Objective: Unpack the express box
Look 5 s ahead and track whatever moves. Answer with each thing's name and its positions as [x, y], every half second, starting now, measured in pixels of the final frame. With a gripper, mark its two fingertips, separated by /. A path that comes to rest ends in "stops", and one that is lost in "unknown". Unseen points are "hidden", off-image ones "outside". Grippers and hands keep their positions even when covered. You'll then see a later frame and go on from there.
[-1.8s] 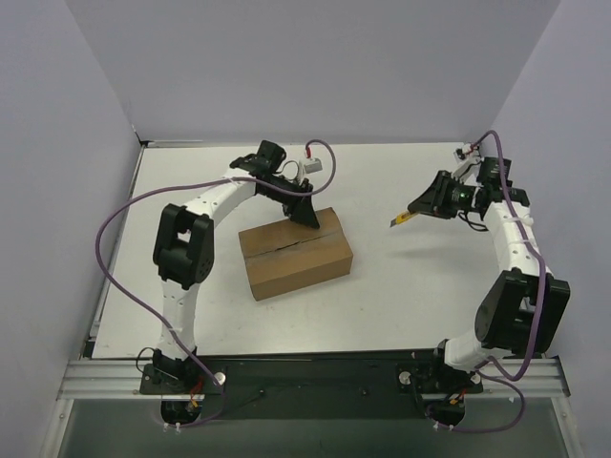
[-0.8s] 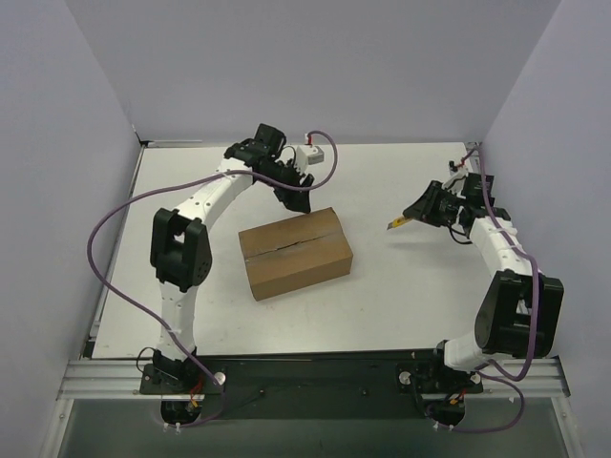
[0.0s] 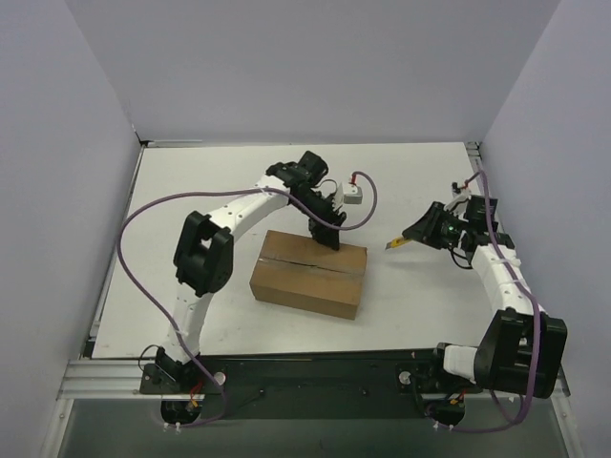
yellow utility knife: [411, 237] [412, 248] [409, 254] [407, 255] [407, 255] [406, 254] [405, 251] [403, 249] [401, 253] [398, 253] [396, 253]
left gripper: [339, 249]/[333, 247] [331, 281]/[336, 244] [336, 294]/[346, 240] [348, 290]/[355, 243] [351, 293]/[356, 249] [349, 302]/[355, 258] [348, 302]/[353, 258] [347, 301]/[351, 257] [347, 297]/[349, 254] stops
right gripper: [403, 232]/[407, 239] [405, 242]/[409, 249] [404, 248]/[408, 255] [403, 248]/[406, 256] [404, 248]/[407, 256] [404, 248]/[407, 255] [403, 244]/[406, 252] [401, 243]/[404, 250] [399, 246]/[402, 254] [396, 247]/[399, 255] [393, 247]/[396, 254]

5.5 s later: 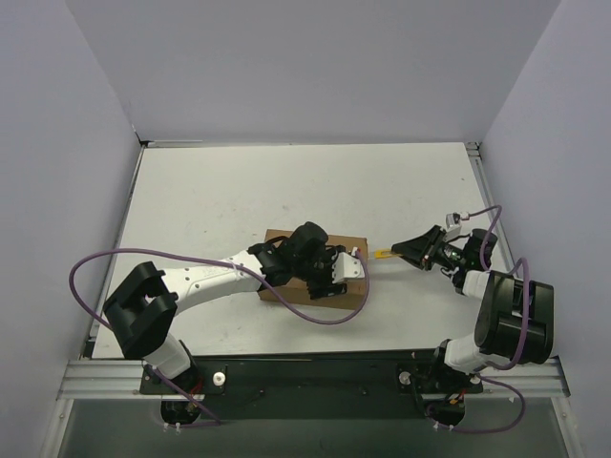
brown cardboard box: [313, 269] [314, 265] [314, 260] [315, 259] [318, 252] [309, 247] [306, 240] [305, 233] [301, 227] stops
yellow utility knife: [394, 253] [394, 251] [393, 249] [393, 249] [397, 246] [391, 248] [389, 248] [387, 247] [383, 252] [386, 235] [385, 213]
left gripper: [345, 291]/[346, 248] [343, 288]/[343, 245] [343, 284]/[341, 241] [344, 282]/[341, 240] [347, 277]/[342, 234] [357, 304]/[356, 253] [360, 287]/[355, 238] [362, 268]/[352, 222] [360, 253]/[346, 209] [354, 251]/[341, 207] [350, 250]/[339, 204]
right gripper: [391, 246]/[394, 254] [390, 245]/[393, 252] [390, 243]/[392, 251] [390, 242]/[393, 250] [393, 241]/[396, 248] [387, 241]/[390, 249] [384, 240]/[387, 248] [382, 238]/[384, 246] [378, 244]/[380, 251] [381, 229]/[383, 236] [380, 208]/[382, 214]

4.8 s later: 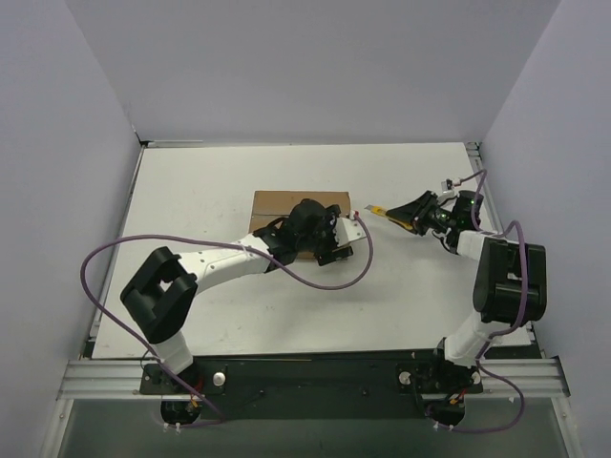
yellow utility knife: [390, 217] [377, 210] [376, 214] [379, 215] [376, 218] [373, 222] [372, 232] [372, 240] [386, 243] [400, 243] [386, 259]
left gripper: [351, 254]/[339, 208] [347, 244]/[338, 200] [347, 245]/[339, 201] [347, 245]/[339, 201] [348, 245]/[340, 201] [351, 243]/[341, 199] [353, 240]/[343, 197] [353, 239]/[343, 196] [344, 231]/[330, 186] [311, 200]/[302, 164] [282, 174]/[282, 149]
right gripper: [386, 211]/[388, 218] [372, 204]/[374, 211] [371, 208]/[373, 214] [374, 209]/[376, 215] [372, 213]/[374, 219] [369, 218]/[372, 224] [369, 228]/[373, 234] [370, 237]/[374, 243] [382, 241]/[387, 247] [395, 241]/[401, 247] [381, 260]/[387, 262]

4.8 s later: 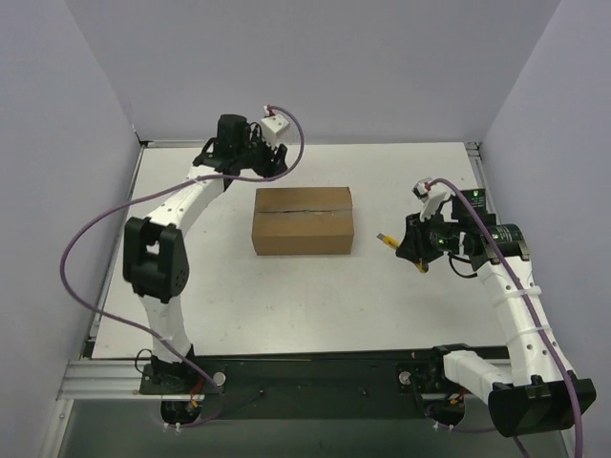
brown cardboard box: [303, 221] [303, 221] [303, 234] [297, 237] [297, 237] [309, 230] [320, 224] stops
yellow utility knife: [402, 252] [367, 267] [351, 211] [342, 205] [411, 219] [397, 222] [378, 225] [362, 224] [363, 221] [365, 190] [363, 180]
left gripper: [284, 173]/[285, 150] [280, 176]/[278, 149] [268, 249]/[265, 235] [264, 286]/[261, 269] [275, 298]/[279, 280] [305, 249]/[308, 227] [335, 203]/[336, 178] [346, 223]/[348, 208] [352, 227]/[353, 218] [354, 202]/[352, 194] [357, 192]/[354, 184]
right gripper: [396, 251]/[403, 257] [362, 272]/[368, 268] [347, 215]/[353, 212] [339, 210]/[347, 207] [407, 225]/[414, 229] [395, 226]/[400, 231] [379, 227]/[381, 233] [359, 227]/[362, 234] [355, 225]/[360, 232] [367, 194]/[380, 191] [362, 198]/[386, 178]

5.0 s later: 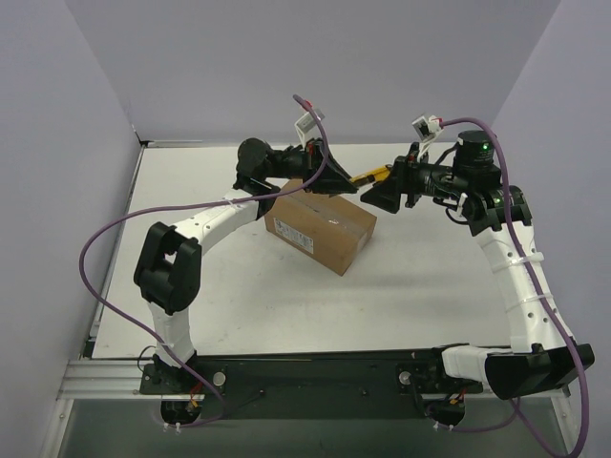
brown cardboard box: [320, 224] [320, 224] [320, 224] [320, 224] [320, 224] [320, 224] [320, 224] [320, 224] [320, 224] [323, 237] [325, 246]
yellow utility knife: [363, 179] [362, 188] [359, 196] [356, 201] [354, 195] [353, 192] [359, 186] [410, 164] [423, 189] [429, 197] [432, 208]
left gripper: [357, 191]/[354, 183] [364, 199]/[362, 191] [360, 208]/[360, 199] [356, 213]/[356, 204] [354, 207]/[351, 198] [353, 204]/[350, 195] [346, 201]/[344, 193] [309, 192]/[305, 185] [297, 197]/[291, 187] [283, 227]/[280, 218] [304, 257]/[302, 223]
right gripper: [361, 198]/[387, 177] [362, 194]/[370, 188] [357, 202]/[364, 196] [353, 209]/[360, 203] [350, 205]/[359, 198] [347, 200]/[355, 194] [353, 191]/[360, 188] [402, 165]/[407, 171] [414, 188]/[419, 195] [421, 197]/[426, 203] [424, 207]/[429, 213]

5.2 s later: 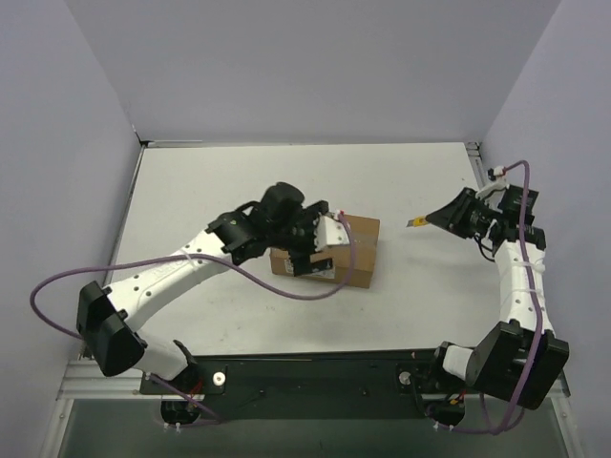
yellow utility knife: [432, 219] [424, 232] [416, 227] [409, 223] stops
left gripper: [331, 266]/[327, 207] [355, 295]/[363, 241] [367, 291]/[371, 237] [372, 283]/[372, 230] [371, 281]/[369, 228] stops
right gripper: [426, 217]/[430, 222] [420, 228]/[423, 235] [413, 223]/[415, 230] [406, 219]/[408, 226] stops

